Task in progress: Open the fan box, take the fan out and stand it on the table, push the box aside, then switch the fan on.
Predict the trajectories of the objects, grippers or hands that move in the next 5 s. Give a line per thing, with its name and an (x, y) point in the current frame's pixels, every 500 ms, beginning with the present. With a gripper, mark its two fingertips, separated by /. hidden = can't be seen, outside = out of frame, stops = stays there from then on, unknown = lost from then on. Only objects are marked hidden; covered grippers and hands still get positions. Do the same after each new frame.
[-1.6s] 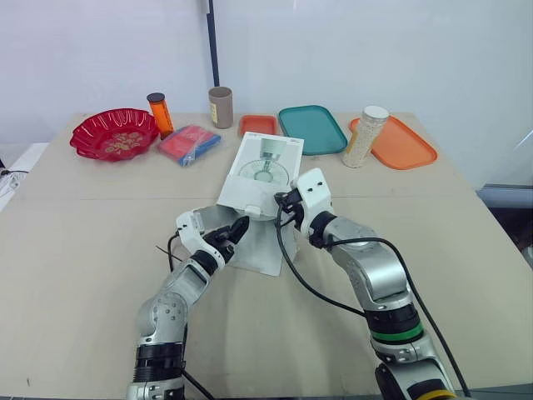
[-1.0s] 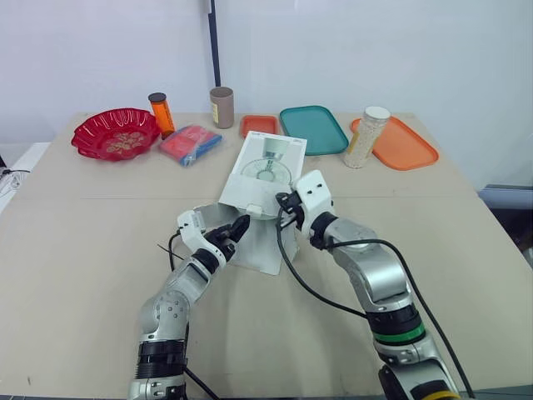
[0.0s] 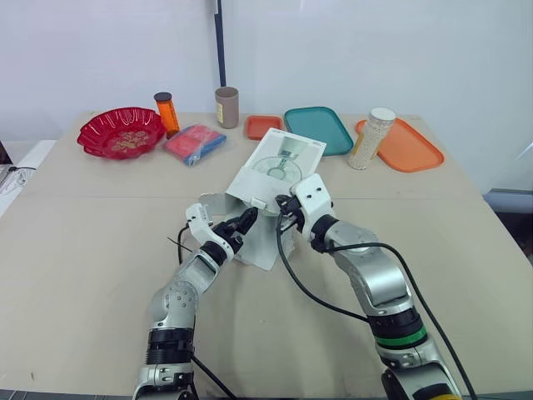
white cardboard fan box: (272, 188) (274, 188) (276, 187) (279, 185) (276, 186) (266, 188) (256, 192) (252, 193) (247, 194) stops
mint green desk fan: (273, 188) (275, 188) (276, 187) (279, 186) (275, 187) (266, 192) (255, 199) (251, 203) (246, 212) (244, 221) (245, 220)
left gripper: (257, 208)/(255, 216) (262, 202)/(259, 210) (266, 197)/(263, 205) (266, 194)/(263, 202) (262, 196)/(259, 203) (252, 204)/(250, 211) (243, 217)/(242, 223) (240, 223)/(238, 230) (233, 237)/(232, 243) (230, 248)/(228, 254) (227, 233)/(226, 241)
right gripper: (282, 208)/(287, 204) (282, 209)/(287, 205) (281, 209)/(286, 205) (279, 209)/(284, 205) (278, 211)/(283, 207) (275, 211)/(280, 207) (273, 211)/(278, 207) stops

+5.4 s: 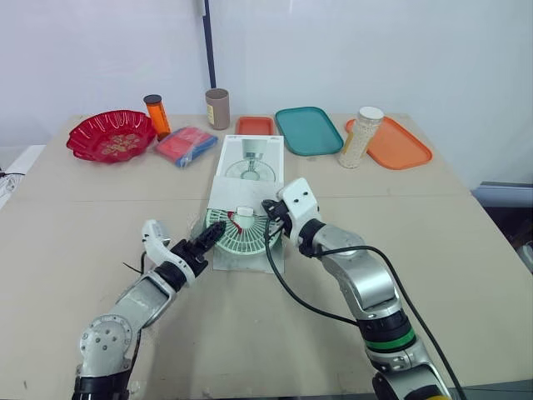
mint green desk fan: (246, 219) (246, 219) (245, 222) (240, 232) (233, 242) (227, 250) (222, 257) (217, 264) stops
left gripper: (225, 221)/(224, 230) (227, 221)/(225, 230) (224, 226)/(222, 233) (217, 240)/(215, 246) (208, 254)/(206, 261) (202, 265)/(199, 272) (195, 274)/(193, 280) (189, 283)/(186, 289) (176, 286)/(172, 292) (161, 288)/(156, 293) (146, 290)/(141, 295)
right gripper: (270, 210)/(275, 206) (270, 210)/(275, 206) (270, 210)/(275, 206) (267, 210)/(272, 206) (266, 210)/(272, 206) (266, 210)/(271, 206) (264, 210)/(269, 206) (263, 211)/(268, 206) (258, 203)/(266, 194) (253, 193)/(265, 179) (248, 183)/(264, 165)

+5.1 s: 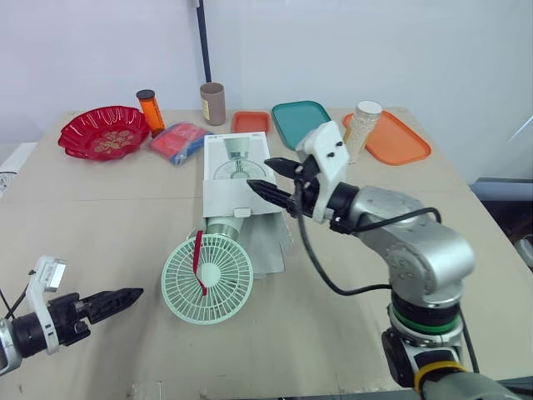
mint green desk fan: (212, 264) (212, 264) (214, 263) (214, 263) (214, 263) (214, 263) (213, 261) (213, 261) (210, 266) (206, 273) (184, 276)
left gripper: (143, 290)/(137, 295) (154, 298)/(137, 273) (166, 284)/(157, 244) (174, 274)/(170, 233) (184, 272)/(187, 235) (195, 276)/(205, 248) (198, 272)/(208, 249) (198, 268)/(207, 246) (195, 270)/(204, 247) (191, 278)/(199, 250) (168, 283)/(180, 247)
right gripper: (247, 181)/(264, 162) (287, 231)/(300, 193) (301, 258)/(307, 215) (296, 268)/(299, 223) (288, 271)/(291, 225) (283, 267)/(289, 222) (283, 266)/(289, 221) (282, 267)/(288, 222) (283, 258)/(291, 214) (286, 241)/(296, 200) (281, 226)/(293, 185)

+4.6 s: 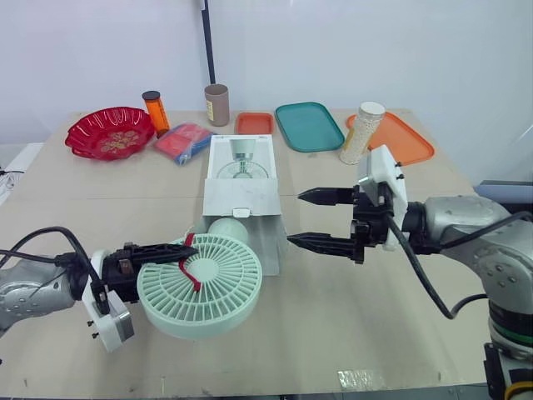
mint green desk fan: (205, 274) (179, 276) (146, 260) (106, 238) (74, 220) (71, 195) (64, 179) (70, 185) (76, 190) (84, 190) (90, 191)
left gripper: (190, 279)/(198, 251) (163, 285)/(176, 245) (136, 273)/(137, 235) (100, 251)/(84, 220) (66, 229)/(39, 205) (61, 202)/(30, 188) (48, 186)/(14, 175) (56, 192)/(24, 178) (65, 197)/(34, 181) (86, 202)/(47, 190) (100, 205)/(60, 195)
right gripper: (286, 238)/(297, 197) (279, 223)/(292, 182) (267, 221)/(279, 176) (255, 226)/(267, 177) (246, 226)/(257, 176) (230, 216)/(245, 166) (223, 216)/(238, 166) (223, 219)/(238, 169) (224, 221)/(239, 172) (226, 226)/(239, 176) (227, 229)/(240, 180)

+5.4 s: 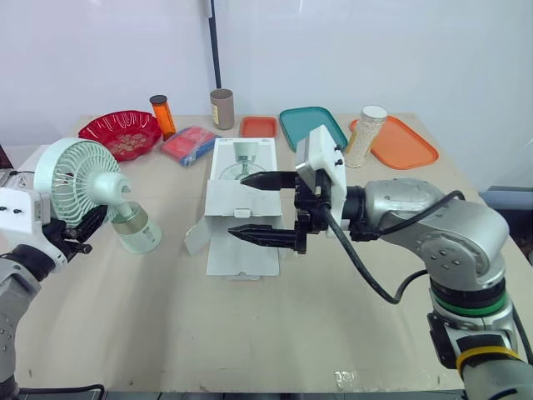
mint green desk fan: (93, 192) (96, 190) (89, 187) (82, 185) (79, 190) (75, 193) stops
left gripper: (107, 205)/(69, 197) (110, 199)/(72, 198) (123, 209)/(86, 207) (136, 218)/(100, 216) (131, 224)/(94, 223) (131, 237)/(94, 235) (137, 266)/(106, 253) (153, 291)/(128, 264) (181, 281)/(158, 251) (192, 268)/(166, 240) (201, 263)/(176, 235)
right gripper: (227, 230)/(240, 182) (227, 230)/(239, 182) (227, 230)/(239, 182) (227, 229)/(240, 182) (227, 233)/(239, 183) (227, 234)/(239, 186) (244, 248)/(257, 201) (261, 264)/(275, 219) (265, 251)/(286, 218) (262, 227)/(286, 202) (263, 220)/(283, 199)

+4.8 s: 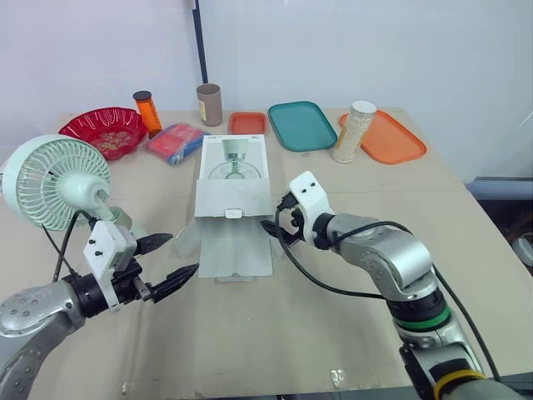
white cardboard fan box: (234, 197) (238, 197) (243, 197) (247, 197) (281, 214) (310, 230) (369, 248) (433, 250) (439, 247) (446, 245) (446, 245)
left gripper: (199, 264)/(173, 236) (205, 261)/(179, 234) (211, 259)/(185, 231) (217, 256)/(192, 229) (217, 234)/(189, 207) (235, 249)/(213, 217) (247, 267)/(229, 231) (249, 284)/(235, 242) (248, 283)/(235, 241) (247, 282)/(235, 240) (251, 280)/(238, 240)
right gripper: (261, 222)/(282, 198) (267, 218)/(283, 200) (272, 215)/(283, 202) (278, 212)/(284, 204) (326, 233)/(331, 227) (359, 252)/(365, 245) (426, 279)/(431, 272) (491, 284)/(497, 277) (485, 279)/(503, 268) (479, 274)/(510, 259) (506, 295)/(528, 267)

